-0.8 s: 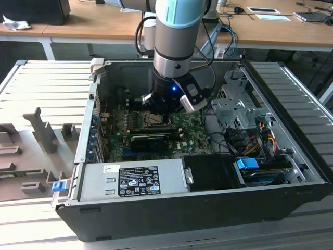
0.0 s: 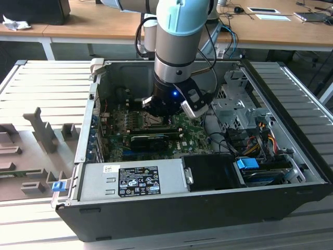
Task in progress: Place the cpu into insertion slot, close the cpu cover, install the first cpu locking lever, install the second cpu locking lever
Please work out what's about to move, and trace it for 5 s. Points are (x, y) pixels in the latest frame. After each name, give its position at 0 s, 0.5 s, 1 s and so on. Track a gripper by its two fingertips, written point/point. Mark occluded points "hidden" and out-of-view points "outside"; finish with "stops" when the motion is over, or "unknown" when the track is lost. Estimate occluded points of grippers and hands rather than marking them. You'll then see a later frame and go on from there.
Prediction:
gripper: (167, 128)/(167, 128) (165, 127)/(164, 128) (158, 127)/(158, 127) (153, 130)/(153, 130) (150, 132)/(149, 132) (149, 133)/(149, 133) (148, 133)/(148, 133) (145, 133)/(145, 133) stops

